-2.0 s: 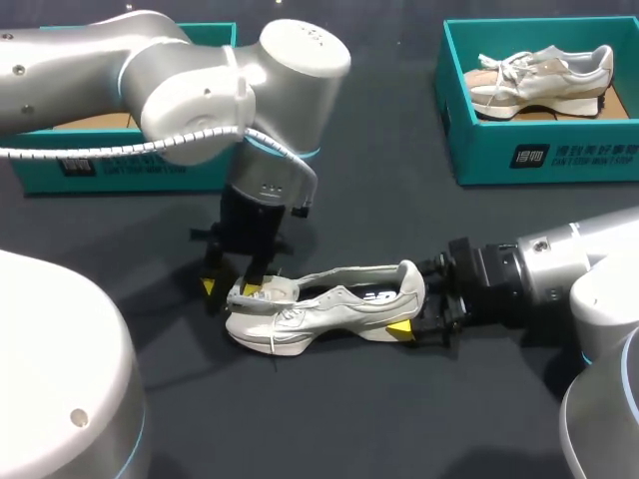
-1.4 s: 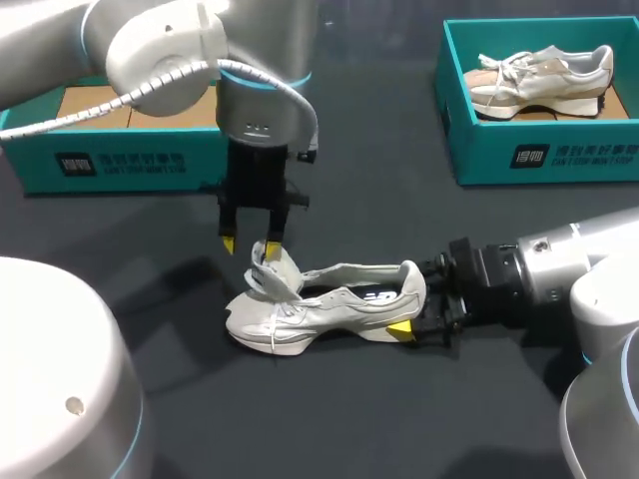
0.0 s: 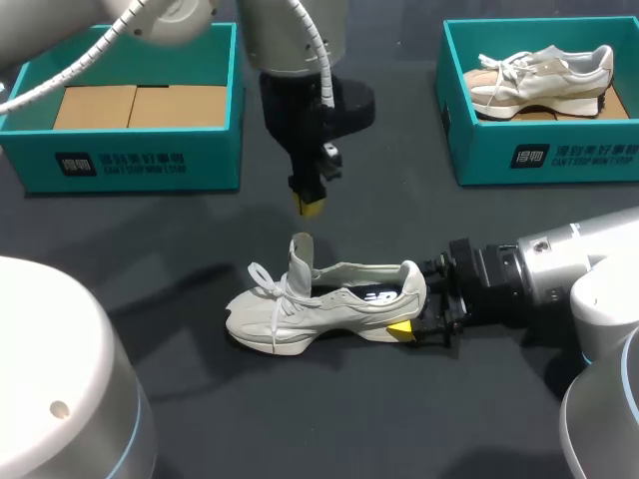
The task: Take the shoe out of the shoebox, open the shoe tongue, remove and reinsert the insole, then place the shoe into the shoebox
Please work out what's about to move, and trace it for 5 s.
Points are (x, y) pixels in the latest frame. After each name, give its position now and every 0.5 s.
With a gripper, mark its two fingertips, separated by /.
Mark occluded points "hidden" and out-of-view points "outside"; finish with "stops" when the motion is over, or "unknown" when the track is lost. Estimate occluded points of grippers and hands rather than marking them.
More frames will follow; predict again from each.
robot's left gripper: (310, 215)/(310, 215) (333, 232)/(333, 232) (352, 250)/(352, 250) (366, 268)/(366, 268) (365, 282)/(365, 282) (369, 295)/(369, 295) (351, 306)/(351, 307) (338, 309)/(336, 318) (347, 313)/(345, 329) (346, 307)/(346, 320) (345, 306)/(345, 308)

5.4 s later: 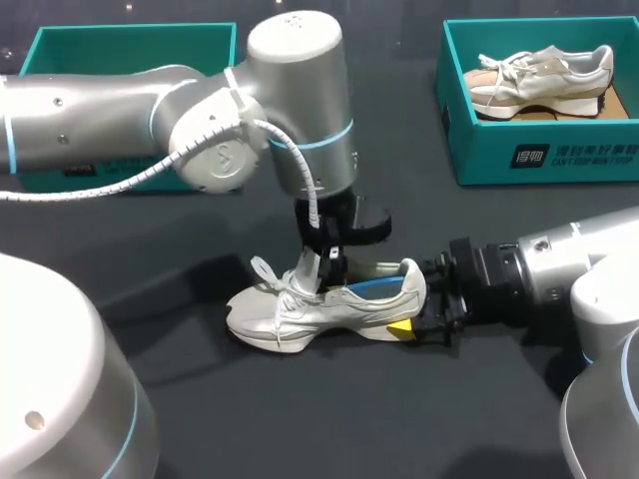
blue and black insole: (332, 299) (337, 294) (342, 289) (346, 284) (346, 284) (346, 284) (346, 284) (345, 282) (357, 277) (381, 257) (404, 223)
robot's left gripper: (339, 292)/(339, 293) (339, 284)/(339, 285) (349, 278)/(349, 279) (377, 263)/(378, 279) (378, 261)/(382, 295) (379, 258)/(387, 293) (387, 259)/(395, 290) (390, 270)/(394, 283) (401, 268)/(402, 271) (425, 248)/(426, 251) (458, 213)/(459, 215)

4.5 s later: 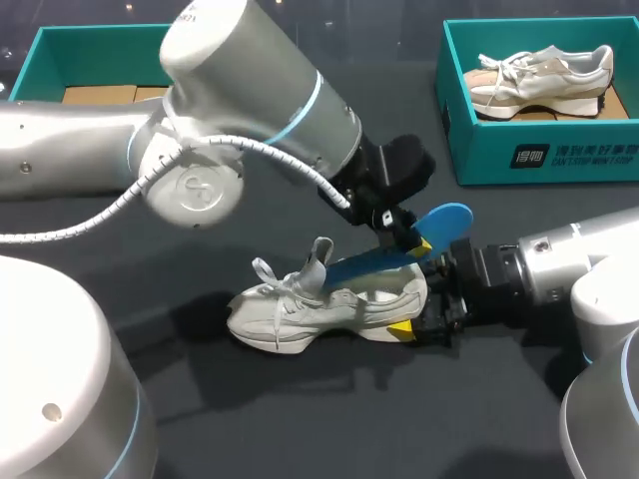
blue and black insole: (381, 257) (404, 223) (427, 188) (449, 153) (421, 142) (388, 144) (353, 150) (334, 171) (326, 183) (323, 188) (323, 188)
robot's left gripper: (425, 248)/(426, 251) (458, 213)/(459, 215) (461, 204)/(462, 206) (490, 127)/(490, 129) (454, 108)/(454, 111) (423, 109)/(423, 112) (385, 114)/(386, 117) (362, 135)/(362, 137) (347, 152)/(347, 155) stops

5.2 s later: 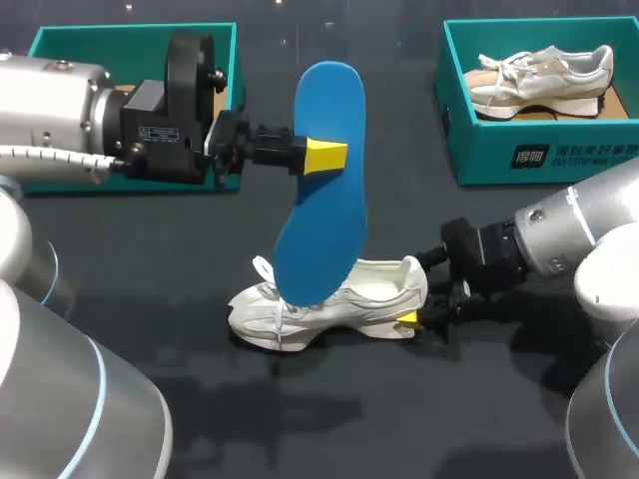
white sneaker: (327, 303) (327, 303) (327, 303) (327, 303) (327, 303) (327, 303) (327, 303) (327, 303) (327, 303) (322, 295) (324, 285)
robot's right gripper: (399, 325)/(398, 283) (404, 316)/(408, 277) (408, 314)/(416, 271) (386, 301)/(403, 260) (376, 293)/(393, 249) (363, 287)/(378, 244) (349, 292)/(361, 249) (350, 296)/(359, 260) (352, 287)/(354, 279) (350, 282)/(351, 280) (352, 277)/(354, 275)

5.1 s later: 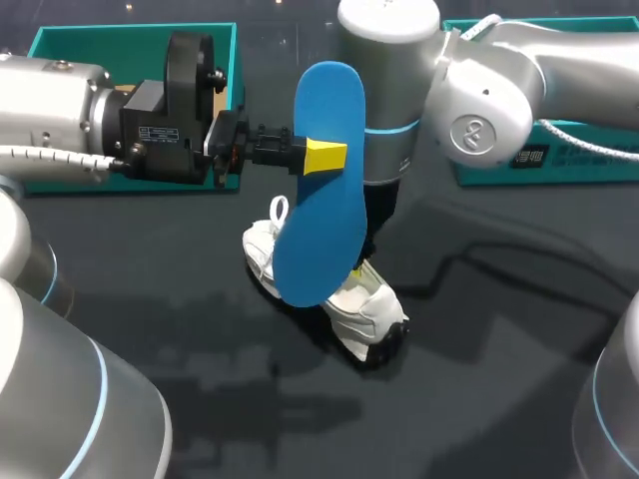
white sneaker: (324, 283) (329, 282) (336, 280) (343, 279) (348, 279) stops
blue and black insole: (323, 188) (323, 188) (323, 188) (323, 188) (323, 188) (323, 188) (323, 188) (320, 165) (317, 143) (323, 133) (334, 132)
robot's left gripper: (345, 153)/(345, 156) (345, 153)/(345, 156) (345, 153)/(345, 156) (345, 153)/(345, 156) (345, 153)/(345, 156) (345, 153)/(345, 156) (345, 153)/(345, 156) (344, 150)/(345, 153) (335, 124)/(335, 128) (341, 122)/(340, 127) (346, 135)/(346, 140)
robot's right gripper: (352, 277)/(354, 275) (355, 277)/(357, 275) (355, 278)/(357, 278) (360, 282)/(363, 281) (367, 287)/(370, 287) (370, 292)/(372, 292) (350, 282)/(386, 284) (357, 266)/(402, 272) (386, 242)/(422, 258) (391, 222)/(424, 247) (411, 205)/(432, 238)

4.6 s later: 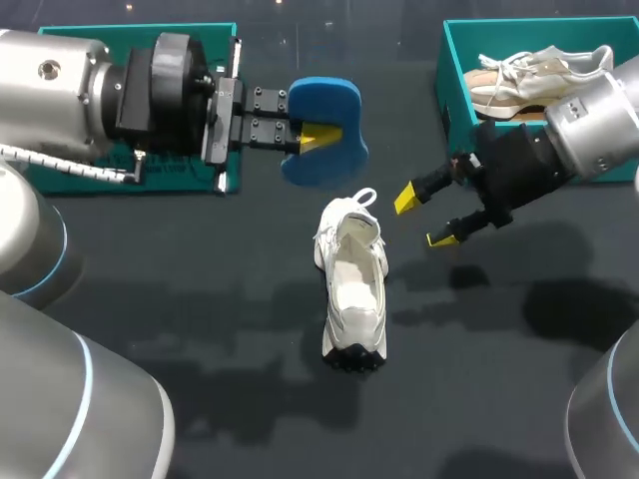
blue and black insole: (324, 132) (336, 132) (341, 142) (346, 150) (346, 146) (350, 156) (361, 167) (369, 172) (373, 175) (376, 179) (382, 179)
robot's left gripper: (342, 126)/(342, 132) (346, 136)/(346, 142) (349, 154)/(349, 159) (353, 171)/(353, 175) (355, 173)/(354, 176) (358, 189)/(357, 192) (376, 195)/(376, 197) (384, 199)/(383, 202) (388, 204)/(387, 206) (396, 205)/(394, 208) (403, 205)/(402, 208)
robot's right gripper: (396, 212)/(425, 240) (411, 205)/(432, 238) (423, 175)/(429, 217) (424, 171)/(430, 213) (433, 151)/(429, 198) (431, 141)/(426, 187) (408, 145)/(401, 191) (392, 149)/(386, 185) (389, 158)/(385, 178) (398, 155)/(394, 169) (387, 162)/(384, 176)

